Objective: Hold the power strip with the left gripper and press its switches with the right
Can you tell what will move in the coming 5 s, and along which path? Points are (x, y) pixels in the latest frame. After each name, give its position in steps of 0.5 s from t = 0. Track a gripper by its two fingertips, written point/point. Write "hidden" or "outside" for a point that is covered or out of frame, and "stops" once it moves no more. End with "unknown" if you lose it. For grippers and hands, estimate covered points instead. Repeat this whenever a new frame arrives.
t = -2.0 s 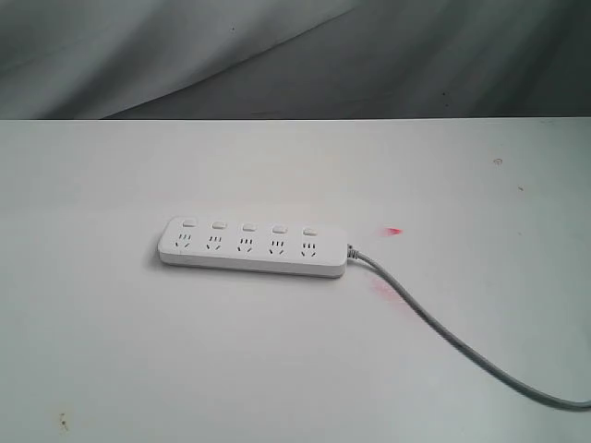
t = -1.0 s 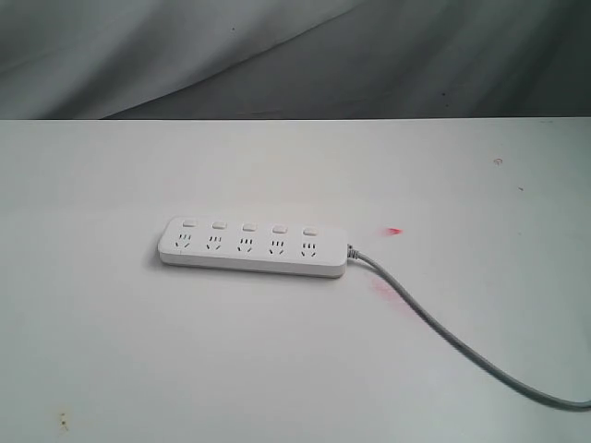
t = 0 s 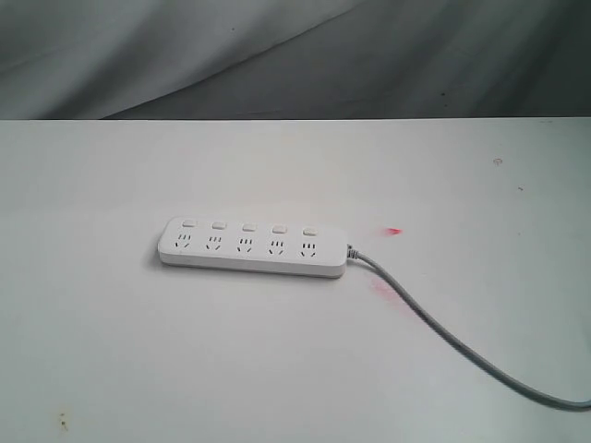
robot's left gripper: outside outside outside outside outside outside outside (13, 123)/(13, 123) (102, 169)/(102, 169) (138, 191)/(114, 247) (153, 215)/(125, 272)

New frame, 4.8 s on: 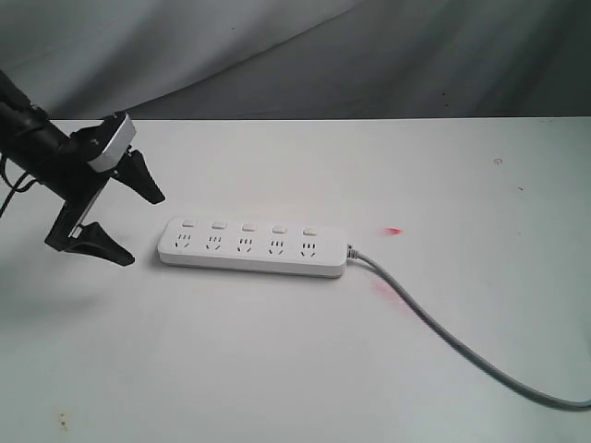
robot's left gripper: (146, 208)/(120, 266) (167, 207)/(140, 264) (175, 217)/(149, 273) (172, 225)/(152, 266) stops

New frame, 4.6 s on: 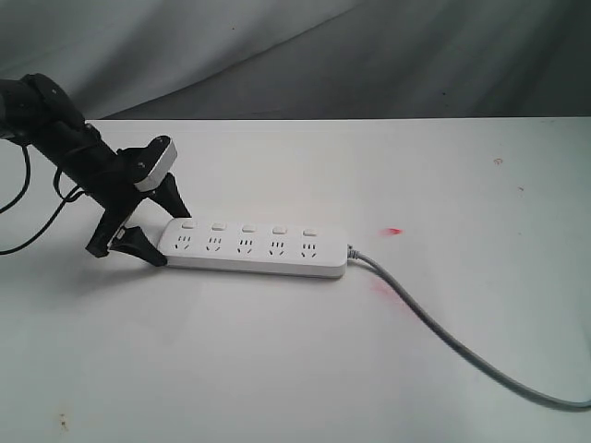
robot's right gripper: outside (437, 29)/(437, 29) (301, 150)/(301, 150) (212, 187)/(234, 165) (180, 183)/(208, 159) (182, 190)/(206, 169) (176, 210)/(197, 188) (181, 214)/(201, 191) (178, 221)/(198, 197) (180, 227)/(199, 203) (181, 224)/(201, 201)

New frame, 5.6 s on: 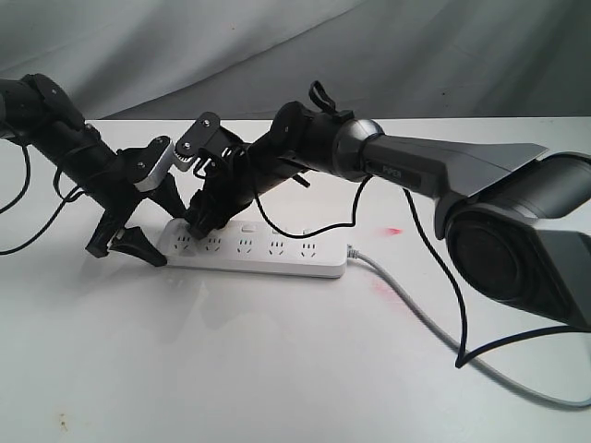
robot's right gripper: (184, 232)/(203, 209) (175, 234)/(195, 210) (176, 204)/(194, 178) (198, 193)/(214, 169) (204, 219)/(219, 196) (207, 218)/(223, 194) (207, 227)/(223, 204) (212, 229)/(229, 206) (207, 234)/(224, 211) (206, 193)/(222, 168) (231, 198)/(245, 174)

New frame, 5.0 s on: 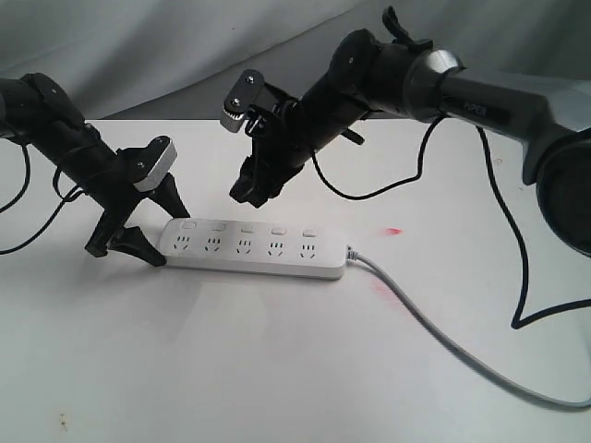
robot's right gripper: (231, 198)/(245, 174) (239, 215)/(253, 192) (238, 225)/(253, 202) (242, 231)/(258, 210) (240, 229)/(256, 207) (270, 187)/(285, 165) (275, 215)/(291, 193) (273, 229)/(289, 207) (270, 231)/(286, 211) (271, 237)/(289, 217) (274, 239)/(291, 219)

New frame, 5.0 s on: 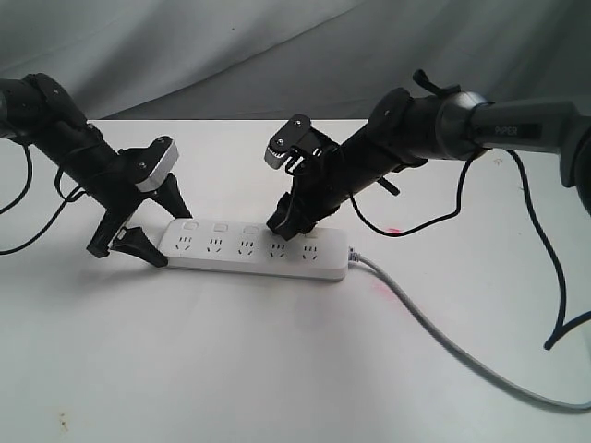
robot's right gripper: (274, 239)/(291, 219) (274, 228)/(290, 206) (305, 211)/(320, 188) (305, 217)/(321, 194) (304, 233)/(320, 211) (303, 239)/(320, 218) (305, 236)/(322, 215) (310, 140)/(330, 115) (405, 19)/outside outside outside

